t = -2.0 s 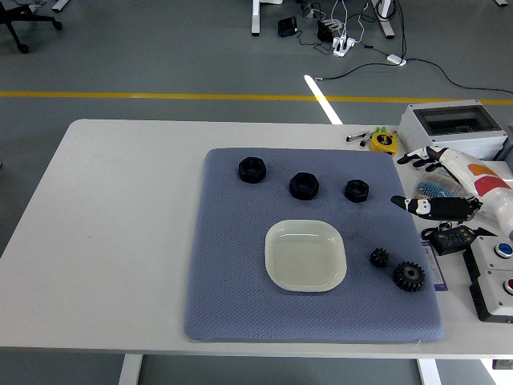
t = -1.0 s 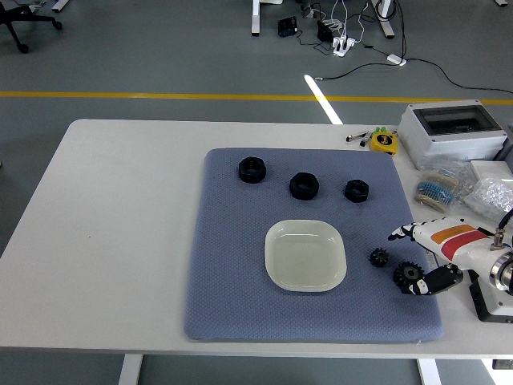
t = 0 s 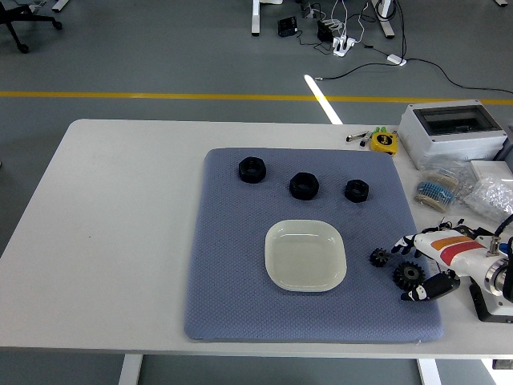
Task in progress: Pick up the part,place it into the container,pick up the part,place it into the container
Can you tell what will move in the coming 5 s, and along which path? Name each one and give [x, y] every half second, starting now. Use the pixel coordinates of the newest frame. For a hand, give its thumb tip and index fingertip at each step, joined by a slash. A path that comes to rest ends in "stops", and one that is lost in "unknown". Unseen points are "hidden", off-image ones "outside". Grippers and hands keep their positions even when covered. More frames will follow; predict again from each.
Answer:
large black gear: [409, 276] [409, 276] [410, 275] [406, 269] [384, 248] [335, 240] [307, 249] [304, 255] stops
white five-fingered robot hand: [401, 297]/[391, 252] [402, 298]/[397, 259] [400, 294]/[399, 262] [397, 286]/[396, 256] [376, 264]/[373, 235] [329, 258]/[323, 227] [304, 267]/[296, 238] [308, 269]/[280, 218] [334, 246]/[310, 186] [360, 262]/[341, 215] [368, 275]/[353, 237]

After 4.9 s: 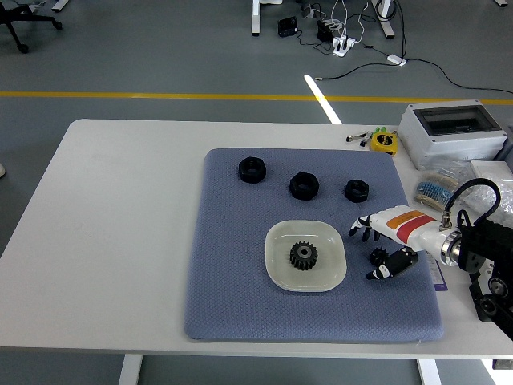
small black gear: [379, 257] [379, 257] [378, 255] [370, 240] [346, 230] [307, 241] [301, 248] stops
white five-fingered robot hand: [366, 276]/[350, 235] [374, 272]/[366, 243] [376, 264]/[371, 250] [367, 250]/[362, 235] [344, 241]/[337, 225] [310, 253]/[296, 237] [306, 262]/[289, 245] [310, 259]/[294, 243] [314, 262]/[292, 239] [327, 236]/[307, 191] [362, 185]/[368, 124]

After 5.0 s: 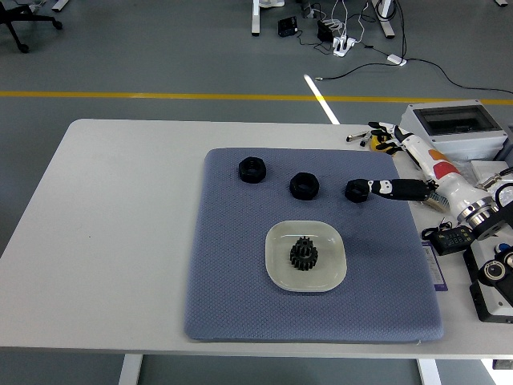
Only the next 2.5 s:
white five-fingered robot hand: [362, 185]/[368, 124] [469, 172]/[442, 136] [497, 155]/[465, 152] [476, 160]/[451, 155] stops

